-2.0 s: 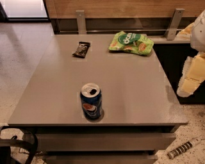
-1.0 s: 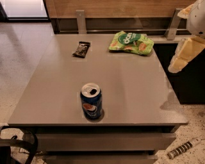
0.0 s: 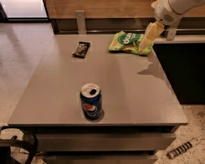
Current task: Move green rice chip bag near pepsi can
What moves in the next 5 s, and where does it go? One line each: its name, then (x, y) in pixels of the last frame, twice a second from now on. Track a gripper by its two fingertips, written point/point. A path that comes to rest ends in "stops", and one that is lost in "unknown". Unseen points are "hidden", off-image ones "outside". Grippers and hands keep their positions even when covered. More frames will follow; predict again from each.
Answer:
robot gripper: (142, 48)/(153, 5) (141, 49)/(154, 12) (139, 51)/(152, 19) (136, 55)/(149, 24) (134, 58)/(146, 30) (130, 60)/(142, 34) (128, 61)/(141, 36) (129, 61)/(141, 37) (131, 57)/(139, 41) (133, 53)/(137, 45) (132, 53)/(136, 45)

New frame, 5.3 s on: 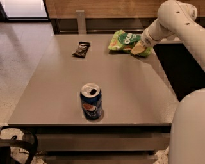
green rice chip bag: (130, 44) (132, 42) (136, 37) (143, 26) (150, 19) (162, 12) (167, 10) (170, 12) (178, 17) (180, 29) (174, 46)
robot gripper: (132, 53)/(136, 45) (134, 51)/(137, 43) (137, 46)/(141, 38) (145, 36)/(149, 28) (152, 30)/(156, 21) (163, 25)/(167, 16) (168, 23)/(172, 14) (171, 26)/(175, 17) (179, 33)/(184, 24) (181, 45)/(186, 35) (176, 62)/(181, 52)

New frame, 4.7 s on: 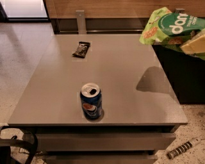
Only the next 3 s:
green rice chip bag: (181, 33) (170, 50) (159, 62) (153, 74) (149, 82) (146, 87) (143, 93)
robot gripper: (182, 49)/(187, 39) (172, 66)/(177, 56) (161, 78)/(166, 67) (155, 90)/(160, 79) (152, 97)/(156, 86) (149, 102)/(154, 91) (147, 106)/(152, 96)

